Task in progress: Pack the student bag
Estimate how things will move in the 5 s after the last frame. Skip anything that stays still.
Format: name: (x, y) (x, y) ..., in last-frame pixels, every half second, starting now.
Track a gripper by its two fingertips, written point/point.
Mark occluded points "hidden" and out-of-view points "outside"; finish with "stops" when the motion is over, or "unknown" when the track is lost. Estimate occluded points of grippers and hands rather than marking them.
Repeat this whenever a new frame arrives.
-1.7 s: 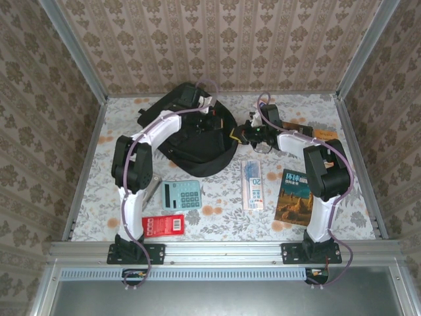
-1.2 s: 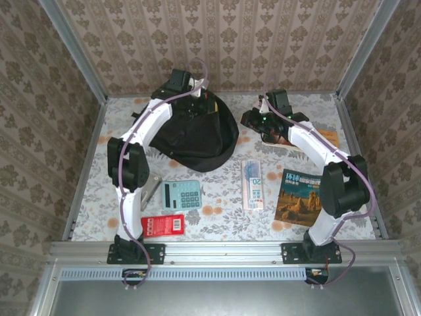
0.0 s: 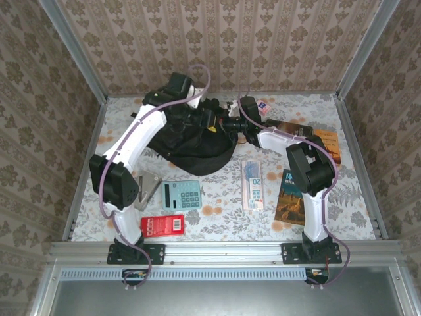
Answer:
black backpack: (189, 134) (189, 134) (188, 130) (188, 126) (188, 126) (188, 126) (188, 126) (188, 125) (188, 125) (188, 125) (188, 121)
small pink eraser: (262, 107) (262, 107) hidden hidden (262, 107) (262, 107) (261, 107) (255, 111) (252, 113) (252, 119) (253, 118)
robot's left gripper: (199, 121)/(212, 123) (202, 123)/(206, 123) (192, 107)/(192, 107) (184, 104)/(184, 104) (185, 105)/(185, 105) (189, 106)/(189, 106) (188, 106)/(188, 106) (186, 105)/(186, 105) (186, 105)/(186, 105) (185, 104)/(185, 104) (188, 101)/(188, 101)
robot's right gripper: (204, 123)/(205, 124) (204, 124)/(204, 124) (215, 121)/(221, 126) (247, 108)/(262, 113) (263, 95)/(281, 102) (260, 94)/(273, 105) (256, 90)/(265, 102) (247, 102)/(259, 109) (246, 110)/(259, 113) (248, 116)/(257, 117) (252, 120)/(261, 122)

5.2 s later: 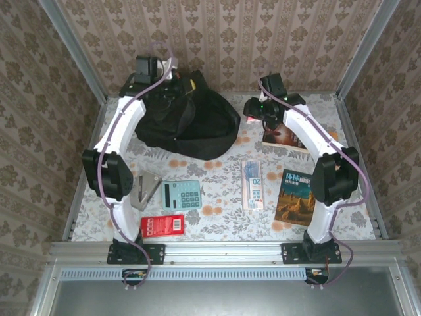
black backpack: (188, 118) (194, 121) (199, 123) (195, 121) (195, 119) (194, 120) (192, 122) (190, 125) stops
small pink eraser: (254, 117) (243, 123) (232, 130) (213, 126) (192, 129) hidden hidden hidden hidden hidden hidden
robot's left gripper: (194, 88)/(194, 88) (210, 95)/(210, 95) (201, 89)/(201, 89) (200, 85)/(200, 85) (202, 83)/(202, 83) (196, 84)/(196, 84) (191, 92)/(191, 92) (186, 95)/(186, 95) (183, 96)/(183, 96) stops
robot's right gripper: (247, 112)/(256, 114) (223, 115)/(232, 118) (228, 122)/(236, 128) (208, 118)/(217, 124) (189, 115)/(200, 127) (196, 118)/(209, 127) (225, 130)/(243, 132) (248, 176)/(271, 177) (245, 184)/(268, 184) (243, 184)/(266, 183) (239, 184)/(262, 183)

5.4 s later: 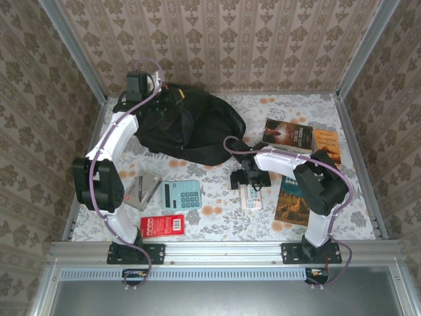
black backpack: (189, 126) (189, 126) (189, 126) (189, 126) (190, 126) (192, 125) (196, 124) (199, 122) (197, 118) stops
clear ruler set case: (250, 185) (249, 184) (249, 179) (242, 162) (232, 142) (223, 128) (216, 125) (210, 123) (207, 123) (211, 122) (214, 116)
robot's left gripper: (183, 96)/(183, 96) (183, 96)/(183, 96) (183, 96)/(183, 96) (186, 98)/(186, 98) (186, 98)/(186, 98) (192, 94)/(192, 94) (204, 85)/(204, 85) (215, 87)/(215, 86) (216, 84)/(216, 84) (206, 89)/(206, 89) (205, 83)/(205, 83)
robot's right gripper: (238, 187)/(261, 186) (239, 187)/(257, 185) (241, 182)/(257, 181) (245, 172)/(261, 172) (231, 153)/(246, 153) (216, 118)/(229, 124) (217, 110)/(228, 119) (209, 116)/(220, 126) (201, 115)/(212, 127) (208, 117)/(224, 125) (230, 137)/(249, 142)

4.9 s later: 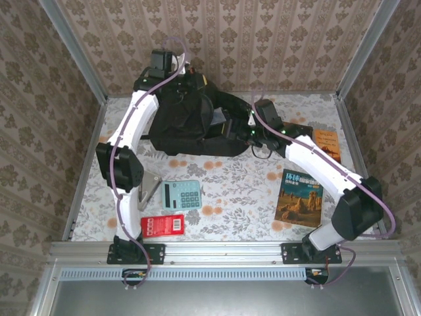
light blue calculator: (182, 196) (182, 196) (182, 196) (182, 196) (182, 196) (182, 195) (184, 194) (186, 187) (196, 179) (205, 171) (213, 165)
robot's left gripper: (205, 83)/(205, 83) (203, 88)/(208, 85) (197, 101)/(208, 98) (164, 167)/(179, 163) (154, 201)/(167, 195) (163, 199)/(173, 193) (168, 198)/(172, 195) (170, 190)/(171, 189) (177, 174)/(178, 173) (190, 166)/(190, 165) (197, 167)/(197, 167)
robot's right gripper: (226, 130)/(244, 136) (241, 144)/(261, 148) (249, 147)/(269, 152) (236, 155)/(254, 158) (231, 159)/(249, 162) (228, 163)/(246, 166) (225, 162)/(243, 166) (225, 163)/(243, 166) (220, 158)/(236, 163) (216, 156)/(226, 166) (211, 158)/(215, 163)

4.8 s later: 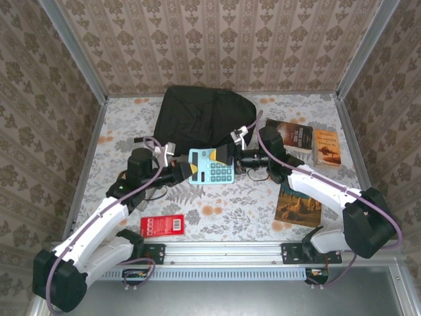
light blue calculator: (211, 167) (213, 164) (215, 162) (234, 153) (264, 130) (279, 114) (280, 113) (280, 113) (280, 113) (280, 117) (269, 123)
robot's left gripper: (195, 169)/(195, 169) (196, 166)/(198, 165) (192, 167)/(198, 164) (180, 130)/(189, 128) (218, 108)/(229, 108) (241, 119)/(254, 123) (240, 124)/(251, 127) (242, 124)/(250, 126) (244, 123)/(244, 123) (233, 107)/(233, 107) (217, 105)/(217, 105)
robot's right gripper: (210, 157)/(216, 164) (213, 159)/(215, 162) (214, 159)/(216, 162) (233, 151)/(234, 153) (271, 124)/(272, 127) (284, 110)/(285, 114) (284, 110)/(284, 114) (284, 110)/(284, 114) (285, 110)/(285, 114) (286, 114)/(286, 118) (273, 123)/(275, 127)

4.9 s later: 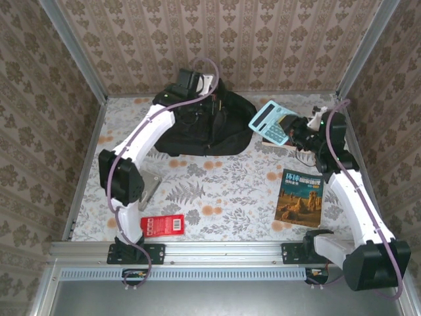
black backpack: (204, 121) (200, 130) (203, 133) (190, 132) (185, 132) stops
light blue calculator: (274, 123) (250, 124) (220, 128) (197, 135) (191, 138) (191, 138) hidden hidden hidden hidden hidden
gray notebook with pen: (142, 190) (142, 190) (142, 190) (142, 190) (142, 190) (142, 190) (142, 190) (157, 192) (172, 194) (179, 194) (181, 195)
robot's left gripper: (219, 106)/(219, 106) (213, 112)/(213, 112) (210, 114)/(210, 114) (206, 111)/(206, 111) (193, 110)/(206, 111) (178, 119)/(192, 119) (123, 166)/(144, 154) (118, 198)/(132, 181) (144, 199)/(157, 184) (153, 191)/(169, 178) (157, 202)/(171, 188)
robot's right gripper: (279, 120)/(280, 124) (254, 121)/(257, 125) (223, 122)/(226, 126) (191, 123)/(198, 133) (190, 122)/(197, 133) (201, 124)/(212, 135) (231, 118)/(250, 128) (225, 135)/(246, 140) (223, 145)/(243, 149) (204, 169)/(222, 165) (189, 186)/(206, 182)

